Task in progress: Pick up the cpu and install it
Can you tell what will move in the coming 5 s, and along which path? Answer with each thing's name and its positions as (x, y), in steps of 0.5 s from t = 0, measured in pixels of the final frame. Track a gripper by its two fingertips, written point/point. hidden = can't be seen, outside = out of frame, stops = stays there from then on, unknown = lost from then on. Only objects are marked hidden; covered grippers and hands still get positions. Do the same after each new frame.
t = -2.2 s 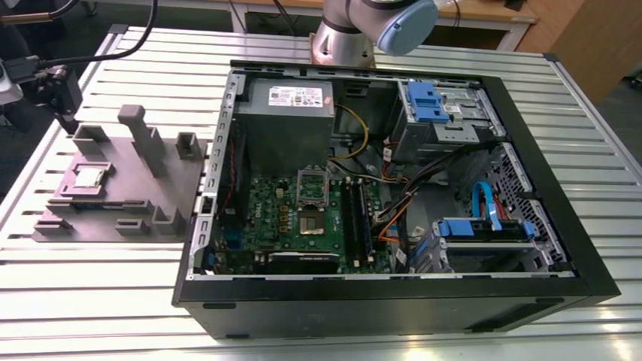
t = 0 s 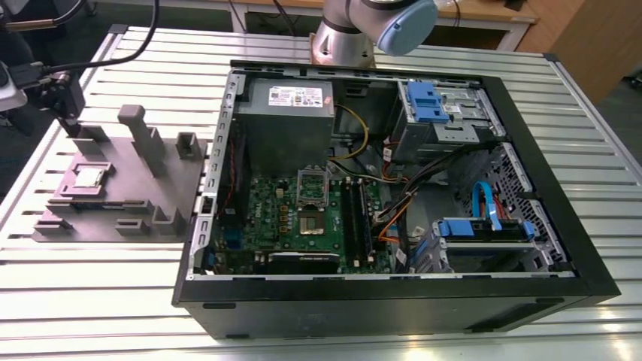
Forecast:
gripper: (74, 140)/(32, 140) (75, 141)/(33, 141) (77, 143)/(35, 143) (78, 145)/(37, 145) (79, 147)/(38, 146) (80, 148)/(39, 147) (80, 148)/(39, 148) stops

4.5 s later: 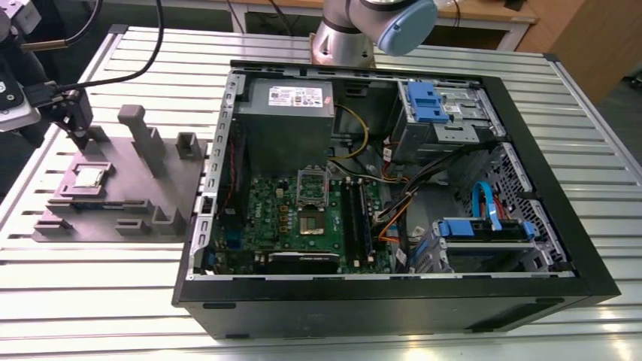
gripper: (82, 151)/(42, 151) (83, 152)/(43, 152) (84, 153)/(44, 153) (87, 156)/(47, 156) (89, 161)/(50, 161) (94, 165)/(55, 166) (96, 169)/(58, 170) (99, 174)/(61, 175) (100, 176)/(62, 177) (102, 179)/(65, 179) (104, 181)/(67, 181)

